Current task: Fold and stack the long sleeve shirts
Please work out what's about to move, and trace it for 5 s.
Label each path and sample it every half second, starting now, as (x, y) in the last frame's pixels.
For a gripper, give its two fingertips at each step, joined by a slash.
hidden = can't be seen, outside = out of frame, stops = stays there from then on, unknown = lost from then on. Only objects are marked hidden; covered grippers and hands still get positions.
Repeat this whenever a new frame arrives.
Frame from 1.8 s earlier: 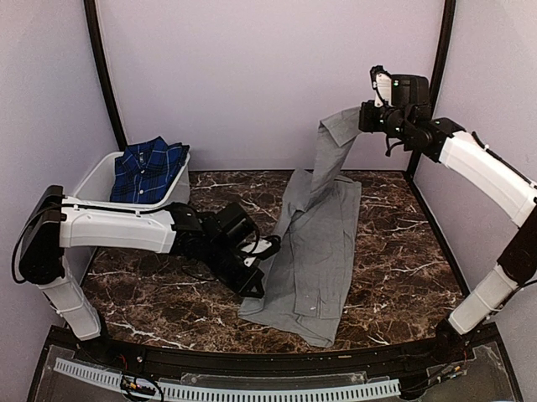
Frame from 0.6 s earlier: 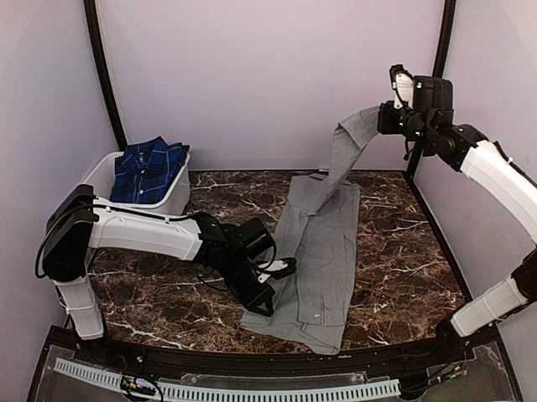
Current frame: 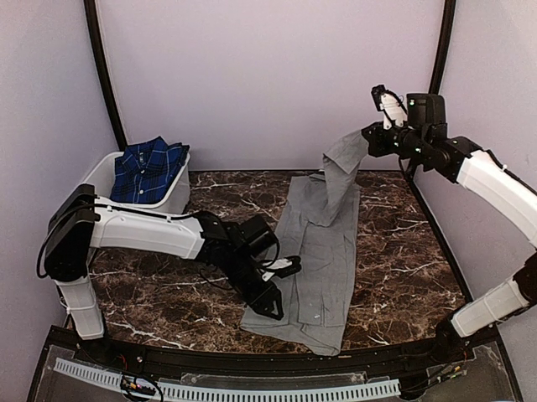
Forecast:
grey long sleeve shirt: (314, 255) (310, 265) stops
robot's left gripper: (272, 310)/(280, 316) (261, 260)/(271, 262) (256, 255)/(269, 257) (247, 252)/(265, 253) (240, 246)/(257, 244) (247, 248)/(262, 243) (255, 252)/(267, 247) (259, 249)/(260, 249) (273, 240)/(273, 240) (288, 242)/(288, 242) (280, 251)/(282, 250)
robot's right gripper: (363, 132)/(363, 132) (312, 182)/(312, 182) (278, 224)/(281, 223) (261, 223)/(269, 223) (295, 220)/(304, 219) (328, 195)/(338, 195) (336, 194)/(347, 194) (336, 194)/(347, 194) (330, 207)/(342, 207) (328, 209)/(340, 209) (333, 216)/(344, 216)

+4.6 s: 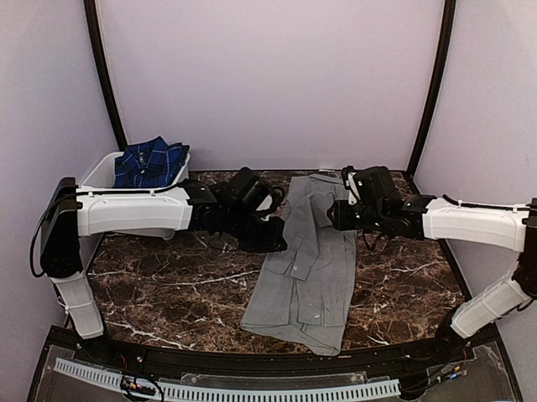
robot's left gripper: (285, 247)/(285, 247) (275, 253)/(283, 253) (260, 266)/(271, 265) (261, 265)/(273, 264) (267, 265)/(278, 264) (270, 265)/(278, 265) (278, 266)/(279, 266) (279, 260)/(279, 260) (278, 260)/(279, 260) (279, 257)/(279, 257) (288, 249)/(288, 249)
robot's right gripper: (329, 213)/(341, 212) (330, 214)/(341, 215) (321, 236)/(332, 235) (322, 236)/(333, 236) (322, 236)/(333, 236) (322, 236)/(333, 236) (328, 228)/(338, 228) (326, 218)/(337, 218) (327, 216)/(337, 216) (335, 218)/(335, 218) (343, 213)/(343, 213)

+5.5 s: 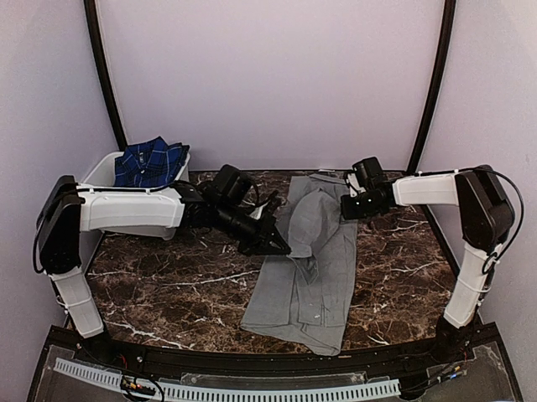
robot's left gripper: (288, 252)/(288, 251) (269, 276)/(270, 276) (267, 275)/(267, 275) (267, 275)/(267, 275) (268, 273)/(268, 273) (270, 272)/(270, 272) (272, 273)/(272, 273) (262, 285)/(262, 284) (250, 275)/(262, 273) (254, 260)/(268, 259) (247, 265)/(261, 265)
robot's right gripper: (343, 212)/(347, 211) (335, 210)/(346, 209) (302, 254)/(315, 249) (289, 291)/(307, 281) (291, 281)/(300, 277) (292, 274)/(292, 274) (295, 293)/(295, 293) (290, 302)/(294, 299) (304, 226)/(319, 225) (309, 200)/(314, 201) (310, 200)/(313, 201)

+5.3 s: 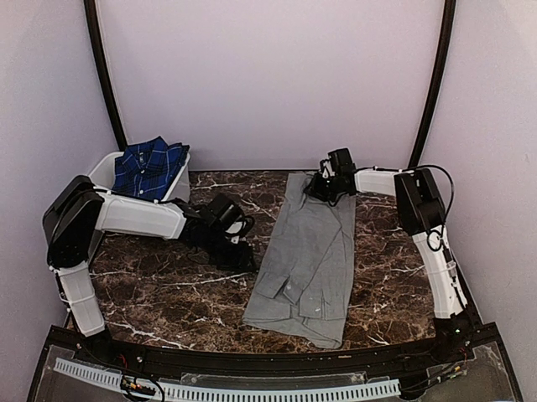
grey long sleeve shirt: (308, 263) (308, 262) (308, 262) (308, 262) (305, 260) (294, 257) (281, 259) stops
robot's left gripper: (242, 269)/(256, 270) (245, 259)/(258, 260) (246, 258)/(259, 259) (247, 272)/(261, 273) (253, 277)/(263, 277) (248, 283)/(248, 283) (227, 282)/(235, 282) (268, 252)/(272, 253) (265, 285)/(268, 285) (266, 277)/(270, 277) (241, 259)/(247, 258)
robot's right gripper: (306, 191)/(311, 193) (305, 193)/(313, 197) (294, 241)/(301, 243) (296, 218)/(304, 221) (302, 214)/(307, 216) (286, 212)/(291, 214) (270, 215)/(275, 217) (270, 216)/(276, 218) (269, 216)/(275, 218) (273, 215)/(280, 216) (297, 218)/(305, 219)

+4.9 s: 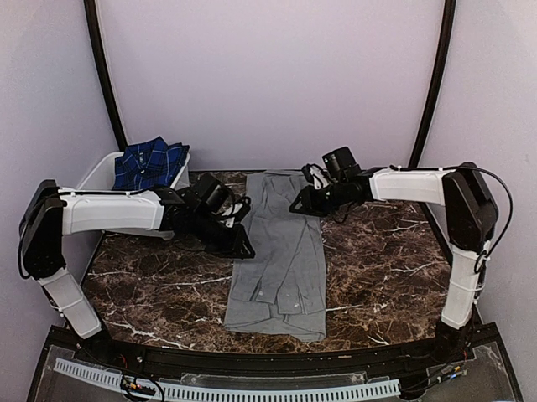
robot's left gripper: (249, 256)/(254, 256) (236, 267)/(243, 266) (234, 285)/(245, 284) (232, 292)/(245, 293) (238, 294)/(241, 294) (241, 293)/(241, 293) (237, 300)/(237, 300) (236, 301)/(237, 301) (235, 303)/(235, 303) (234, 306)/(234, 306) (232, 310)/(235, 310)
robot's right gripper: (291, 210)/(299, 211) (308, 239)/(316, 240) (309, 247)/(317, 248) (310, 253)/(319, 254) (310, 253)/(319, 254) (310, 253)/(319, 254) (310, 255)/(319, 256) (297, 234)/(306, 235) (274, 211)/(281, 213) (279, 210)/(286, 213) (277, 208)/(284, 211)

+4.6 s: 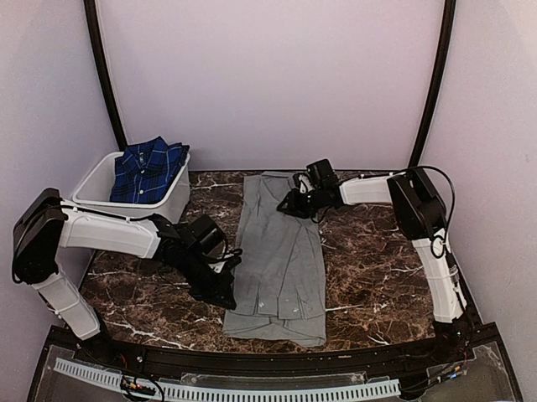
grey long sleeve shirt: (277, 263) (276, 263) (276, 263) (276, 263) (276, 263) (276, 263) (276, 263) (276, 259) (276, 255) (275, 238) (274, 224)
robot's left gripper: (234, 308)/(235, 308) (229, 310)/(236, 311) (221, 300)/(231, 300) (220, 302)/(230, 300) (218, 312)/(229, 309) (224, 313)/(233, 310) (229, 313)/(234, 311) (235, 309)/(236, 308) (238, 295)/(238, 294) (240, 271)/(241, 271) (245, 236)/(245, 236)
robot's right gripper: (279, 209)/(286, 212) (278, 208)/(285, 211) (285, 202)/(292, 204) (312, 249)/(320, 251) (321, 300)/(330, 302) (319, 311)/(328, 314) (317, 310)/(322, 312) (317, 306)/(317, 306) (312, 287)/(312, 287) (308, 261)/(308, 261) (306, 231)/(306, 231)

